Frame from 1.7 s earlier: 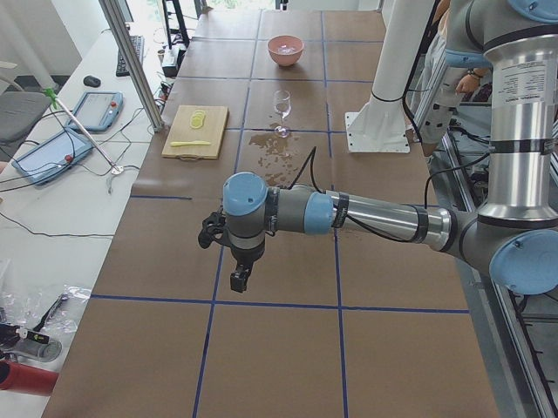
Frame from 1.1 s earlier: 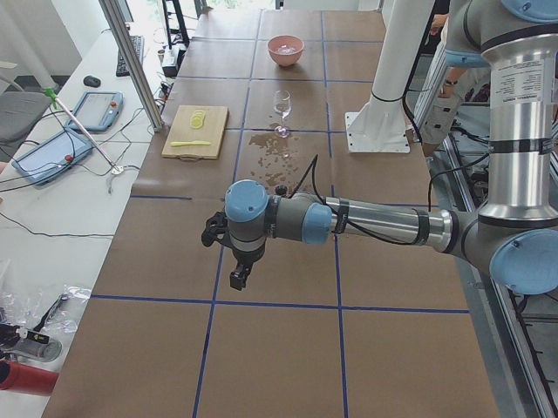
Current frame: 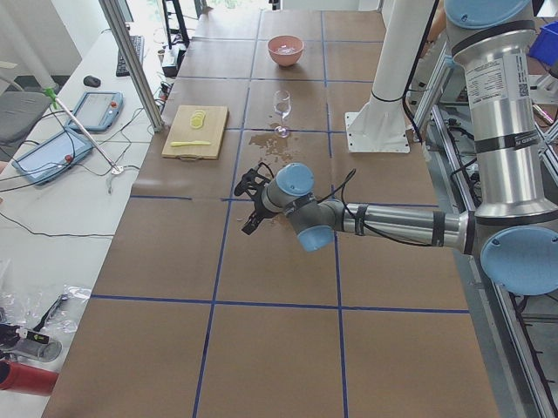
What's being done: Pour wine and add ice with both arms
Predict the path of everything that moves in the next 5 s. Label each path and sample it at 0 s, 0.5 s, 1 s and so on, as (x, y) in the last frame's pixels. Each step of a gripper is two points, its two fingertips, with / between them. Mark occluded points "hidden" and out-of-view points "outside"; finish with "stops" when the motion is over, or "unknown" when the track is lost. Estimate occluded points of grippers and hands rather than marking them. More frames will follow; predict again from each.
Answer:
steel jigger: hidden hidden hidden (281, 198) (281, 198) (281, 198) (281, 198) (280, 198) (280, 198) (279, 193) (279, 182)
robot's left gripper: (251, 225)/(265, 205) (271, 206)/(282, 186) (282, 200)/(292, 182) (286, 208)/(293, 189) (282, 209)/(289, 191) (279, 209)/(285, 193) (277, 208)/(282, 194) (276, 208)/(282, 195) (277, 205)/(279, 199) (276, 199)/(278, 195) (276, 185)/(278, 181)

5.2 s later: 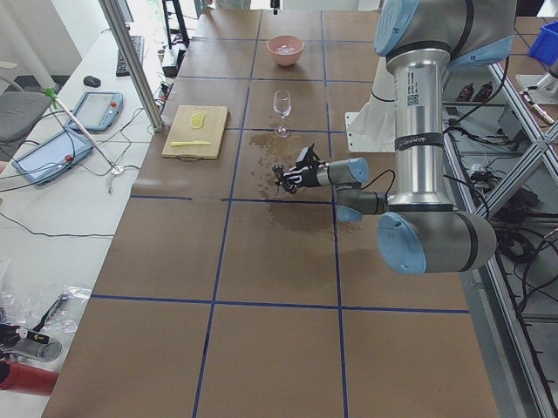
steel jigger: (278, 178) (276, 148) (275, 119) (275, 111) (276, 106) stops
robot's left gripper: (275, 174)/(278, 170) (272, 148)/(274, 145) (272, 125)/(274, 123) (272, 115)/(274, 114) (272, 110)/(275, 109) (271, 111)/(274, 112) (271, 107)/(274, 108) stops

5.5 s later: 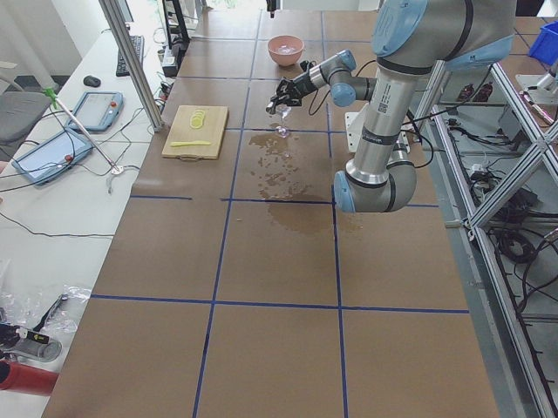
steel jigger: (276, 103) (276, 111) (275, 127) (275, 160) (275, 192) (281, 194) (287, 195) (287, 196) (279, 199) (274, 202) (276, 204)
robot's left gripper: (271, 101)/(274, 104) (270, 110)/(273, 113) (271, 133)/(274, 136) (271, 174)/(274, 175) (269, 195)/(272, 195) (278, 202)/(281, 201) (289, 201)/(292, 198) (286, 198)/(289, 195) (273, 202)/(275, 198) (271, 207)/(273, 202) (272, 208)/(275, 204)

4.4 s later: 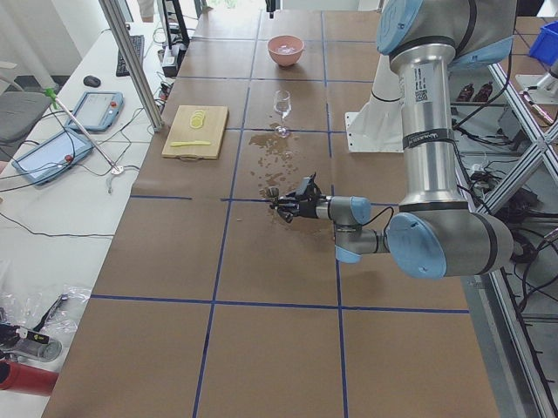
steel jigger: (274, 201) (276, 203) (278, 205) (281, 207) stops
robot's left gripper: (271, 206)/(273, 202) (272, 208)/(274, 204) (275, 210)/(277, 206) (276, 211)/(279, 207) (277, 210)/(280, 205) (278, 215)/(288, 199) (286, 220)/(298, 205) (301, 240)/(315, 223) (296, 266)/(310, 247) (279, 283)/(293, 260) (285, 285)/(295, 259)
robot's right gripper: (272, 20)/(269, 14) (272, 20)/(268, 14) (272, 20)/(269, 14) (272, 20)/(269, 14) (272, 20)/(268, 14) (272, 20)/(268, 14) (272, 20)/(268, 14) (274, 19)/(270, 13) (280, 24)/(276, 19) (289, 39)/(286, 34) (287, 47)/(287, 41)

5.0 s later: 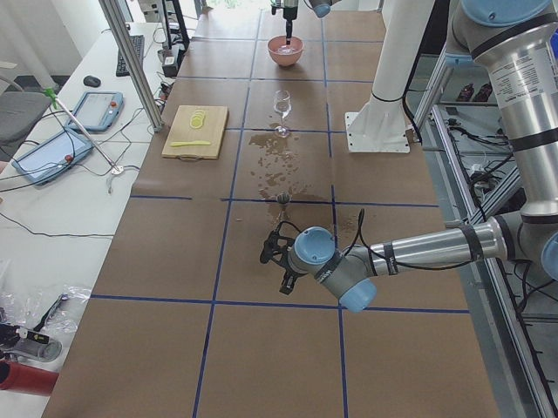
clear ice cube: (284, 50) (284, 50) (284, 50) (285, 47) (284, 53) (283, 64) (283, 74) (284, 83) (284, 92) (283, 102) (282, 111)
robot's right gripper: (288, 47)/(288, 41) (282, 50)/(283, 45) (283, 51)/(283, 46) (285, 51)/(285, 50) (282, 43)/(282, 42) (277, 53)/(278, 53) (284, 78)/(285, 77) (284, 86)/(285, 85) (284, 88)/(286, 87) (283, 89)/(286, 86) (279, 77)/(284, 73)

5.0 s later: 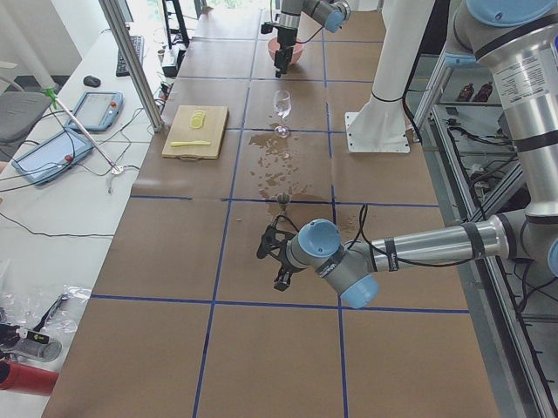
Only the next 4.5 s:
robot's left gripper: (277, 281)/(287, 254) (269, 286)/(282, 261) (261, 297)/(274, 271) (240, 298)/(252, 269) (249, 287)/(258, 256) (265, 294)/(274, 263) (260, 289)/(272, 260) (259, 294)/(271, 265) (266, 297)/(276, 268) (264, 290)/(273, 260)
robot's right gripper: (279, 79)/(284, 77) (274, 49)/(280, 44) (271, 21)/(273, 14) (278, 10)/(277, 2) (281, 5)/outside (280, 5)/outside (283, 10)/(281, 3) (285, 13)/(282, 6) (287, 15)/(285, 8) (288, 17)/(286, 10)

